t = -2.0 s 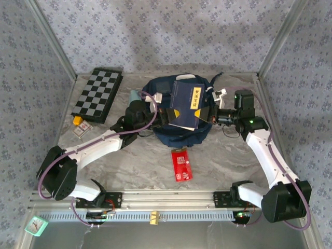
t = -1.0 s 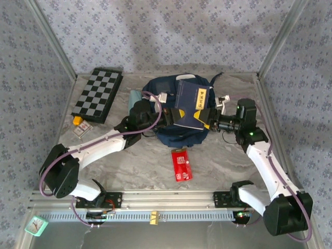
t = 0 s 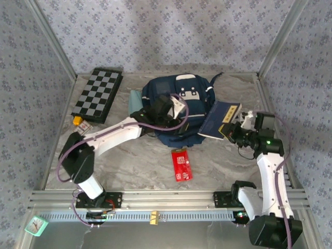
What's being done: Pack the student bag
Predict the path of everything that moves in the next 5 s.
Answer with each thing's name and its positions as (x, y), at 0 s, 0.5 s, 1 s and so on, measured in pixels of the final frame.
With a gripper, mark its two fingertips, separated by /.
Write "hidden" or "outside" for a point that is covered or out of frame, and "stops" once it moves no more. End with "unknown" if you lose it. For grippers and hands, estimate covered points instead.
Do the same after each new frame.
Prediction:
navy book with yellow title label: (219, 120) (227, 125) (224, 128) (209, 129) (187, 120) (183, 113) (182, 109) (182, 106) hidden hidden hidden
robot's left gripper: (180, 121)/(186, 125) (186, 131)/(191, 136) (186, 129)/(187, 129) (191, 104)/(191, 104) (191, 94)/(191, 94) (190, 91)/(190, 91) (190, 91)/(190, 91) (191, 92)/(191, 92) (180, 106)/(188, 108) (159, 117)/(167, 116) (151, 120)/(160, 118)
robot's right gripper: (219, 129)/(220, 130) (226, 134)/(227, 135) (225, 136)/(226, 137) (209, 140)/(210, 140) (189, 125)/(190, 126) (186, 116)/(192, 121) (186, 130)/(187, 130) (190, 117)/(192, 118) (198, 132)/(204, 135) (183, 146)/(190, 149) (187, 134)/(193, 138)

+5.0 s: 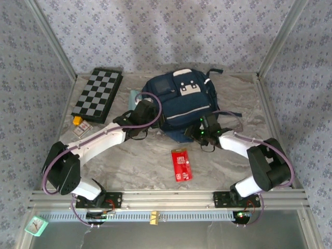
navy backpack: (182, 104) (188, 99) (188, 99) (188, 99) (193, 98) (195, 100) (191, 98) stops
robot's left gripper: (151, 120)/(160, 118) (153, 121)/(162, 117) (153, 113)/(160, 106) (159, 111)/(160, 109) (165, 110)/(166, 110) (175, 116)/(175, 116) (174, 119)/(174, 119) (177, 118)/(177, 118) stops
robot's right gripper: (187, 134)/(194, 138) (216, 128)/(222, 133) (213, 129)/(219, 135) (212, 129)/(218, 135) (206, 133)/(213, 138) (200, 134)/(207, 137) (201, 122)/(209, 125) (193, 132)/(203, 132) (184, 129)/(191, 128) (184, 126)/(189, 125) (184, 125)/(189, 124)

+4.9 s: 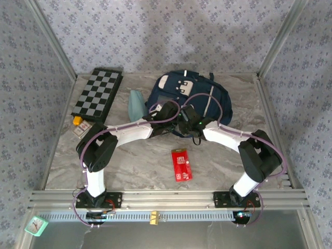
navy backpack: (190, 99) (190, 99) (191, 99) (194, 101) (196, 103) (194, 103) stops
robot's left gripper: (178, 118)/(178, 118) (178, 118)/(178, 117) (179, 118)/(179, 118) (171, 115)/(171, 114) (166, 104)/(168, 102) (172, 127)/(178, 120) (178, 127)/(180, 124) (180, 126)/(180, 126) (181, 125)/(181, 125) (181, 125)/(181, 125) (178, 122)/(178, 122)
robot's right gripper: (184, 125)/(189, 124) (187, 124)/(188, 124) (194, 128)/(194, 128) (217, 136)/(217, 136) (197, 138)/(197, 138) (195, 139)/(195, 139) (194, 140)/(194, 140) (192, 140)/(195, 140) (190, 139)/(195, 138) (193, 137)/(194, 137) (198, 136)/(199, 136)

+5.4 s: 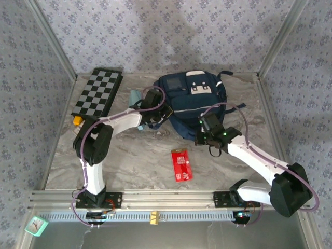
robot's left gripper: (170, 112)/(170, 112) (168, 125)/(174, 118) (178, 130)/(180, 126) (178, 128)/(178, 128) (168, 117)/(168, 117) (162, 122)/(169, 115) (176, 134)/(182, 125) (181, 133)/(184, 128) (180, 128)/(180, 128) (167, 121)/(167, 121) (164, 121)/(164, 121)
robot's right gripper: (199, 137)/(199, 137) (192, 138)/(192, 138) (192, 138)/(192, 138) (193, 138)/(193, 138) (202, 138)/(202, 138) (195, 139)/(195, 139) (195, 139)/(195, 139) (196, 138)/(196, 138) (199, 138)/(199, 138) (211, 136)/(212, 136) (219, 129)/(219, 129)

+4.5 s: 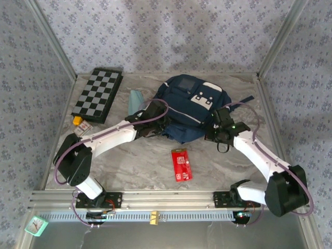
robot's left gripper: (167, 121)/(167, 121) (164, 121)/(164, 121) (155, 110)/(156, 110) (155, 110)/(155, 110) (151, 107)/(158, 102) (162, 136)/(172, 125) (163, 127)/(163, 127) (163, 129)/(169, 125) (176, 123)/(184, 120) (173, 131)/(180, 128) (174, 132)/(181, 129)
robot's right gripper: (211, 136)/(211, 136) (219, 129)/(219, 130) (207, 132)/(207, 132) (214, 133)/(214, 133) (202, 140)/(202, 140) (201, 140)/(201, 140) (209, 140)/(209, 140) (205, 130)/(213, 133) (205, 117)/(212, 123) (206, 117)/(211, 122) (210, 116)/(210, 116)

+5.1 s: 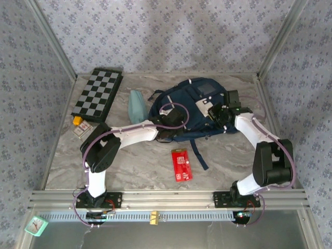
navy backpack: (193, 109) (198, 112) stops
robot's left gripper: (174, 132)/(181, 130) (172, 121)/(184, 119) (194, 127)/(207, 130) (198, 131)/(210, 134) (197, 125)/(206, 125) (196, 125)/(202, 126) (200, 124)/(207, 124) (200, 126)/(207, 126) (203, 126)/(206, 126) (201, 124)/(201, 124) (186, 129)/(186, 129)

